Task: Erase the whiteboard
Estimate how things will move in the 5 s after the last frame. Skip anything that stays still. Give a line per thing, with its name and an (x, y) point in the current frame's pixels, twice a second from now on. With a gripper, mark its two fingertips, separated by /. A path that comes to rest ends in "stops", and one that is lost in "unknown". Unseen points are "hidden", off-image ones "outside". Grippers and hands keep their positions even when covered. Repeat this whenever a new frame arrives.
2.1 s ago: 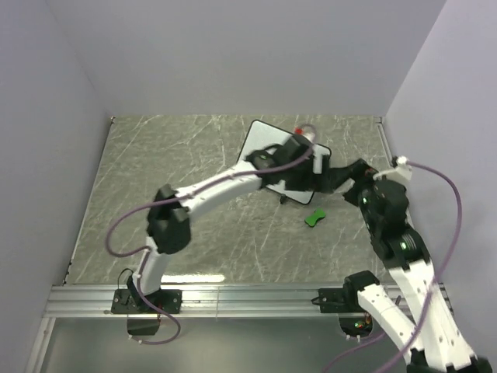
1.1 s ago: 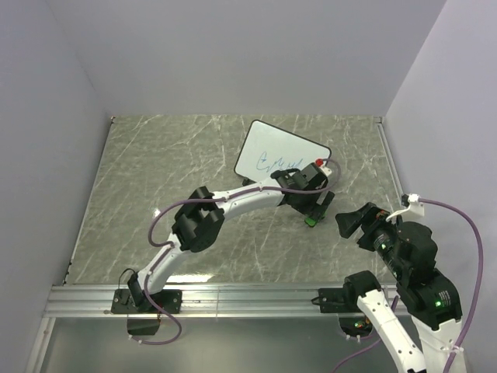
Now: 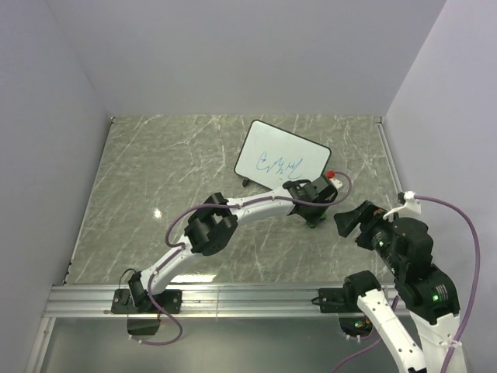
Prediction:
green eraser: (315, 219) (281, 217) (255, 189) (258, 165) (281, 171) (293, 170) (264, 173) (268, 175) (288, 174) (261, 157) (275, 155)
black-framed whiteboard: (283, 162) (283, 162) (283, 162) (283, 162) (281, 161) (276, 160) (276, 159) (277, 156) stops
robot's left gripper: (315, 221)/(315, 221) (274, 222)/(274, 222) (253, 190)/(254, 190) (255, 167)/(256, 167) (282, 171)/(282, 171) (298, 174)/(298, 174) (266, 176)/(266, 176) (263, 177)/(263, 177) (292, 180)/(292, 180) (256, 158)/(256, 158) (283, 160)/(283, 160)
robot's right gripper: (337, 214)/(360, 223) (326, 156)/(347, 169) (331, 147)/(343, 165) (321, 159)/(326, 171) (316, 160)/(318, 164) (308, 167)/(309, 168) (309, 168)/(310, 169) (308, 166)/(309, 167) (306, 164)/(307, 166) (303, 166)/(304, 167) (303, 168)/(304, 169)

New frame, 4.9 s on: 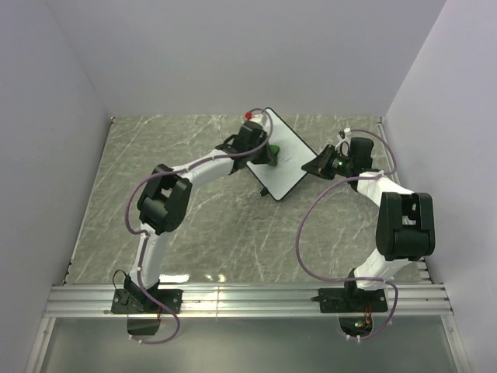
green eraser: (273, 155) (290, 157) (241, 148) (269, 144) (273, 141) (247, 138) (271, 138) (277, 135) (259, 138) (264, 142) (281, 149)
black-framed whiteboard: (276, 154) (276, 154) (276, 154) (280, 150) (279, 149) (279, 148) (280, 148) (280, 148) (280, 148) (273, 162) (273, 165)
robot's left gripper: (274, 158)/(274, 158) (289, 159)/(290, 159) (241, 151)/(241, 151) (262, 147)/(262, 147) (279, 146)/(279, 146) (248, 140)/(248, 140) (275, 141)/(275, 141) (277, 138)/(277, 138) (260, 141)/(260, 141) (263, 145)/(264, 145) (282, 152)/(282, 152)
robot's right gripper: (303, 168)/(304, 169) (303, 168)/(304, 169) (301, 169)/(302, 170) (299, 170)/(300, 171) (297, 171)/(298, 171) (296, 171)/(296, 171) (291, 173)/(291, 173) (289, 175)/(289, 175) (287, 177)/(287, 177) (281, 196)/(281, 196) (279, 200)/(279, 201)

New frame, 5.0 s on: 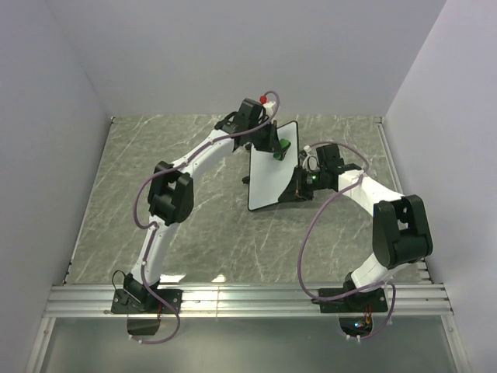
green eraser: (282, 149) (263, 141) (277, 145) (271, 146) (243, 147) (210, 147) (198, 152) (193, 160) (189, 165) (189, 168) (188, 176)
black-framed whiteboard: (273, 166) (273, 166) (273, 167) (273, 159) (277, 149) (284, 142) (279, 144) (275, 147) (282, 145) (280, 147) (273, 151)
robot's left gripper: (282, 152)/(282, 152) (264, 144)/(264, 144) (279, 151)/(279, 150) (277, 148)/(277, 148) (247, 137)/(247, 137) (204, 141)/(204, 141) (198, 154)/(199, 154) (193, 162)/(193, 162) (190, 167)/(190, 167) (190, 169)/(190, 169) (188, 178)/(188, 178)
robot's right gripper: (279, 200)/(279, 200) (279, 199)/(280, 200) (279, 199)/(279, 200) (279, 196)/(279, 196) (276, 174)/(276, 174) (289, 174)/(289, 174) (281, 177)/(281, 177) (282, 180)/(282, 180) (288, 177)/(288, 177) (287, 179)/(287, 179) (280, 181)/(284, 182)

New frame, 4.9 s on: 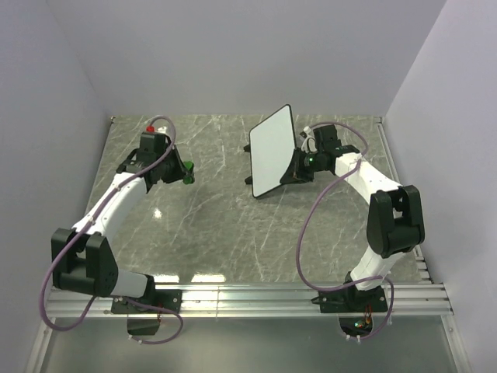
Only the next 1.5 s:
green eraser: (188, 173) (186, 201) stops
robot's left gripper: (188, 174)/(189, 174) (182, 200)/(193, 196) (172, 195)/(192, 186) (164, 182)/(183, 172)
robot's right gripper: (281, 182)/(282, 182) (274, 172)/(293, 177) (298, 158)/(320, 162) (312, 180)/(333, 186)

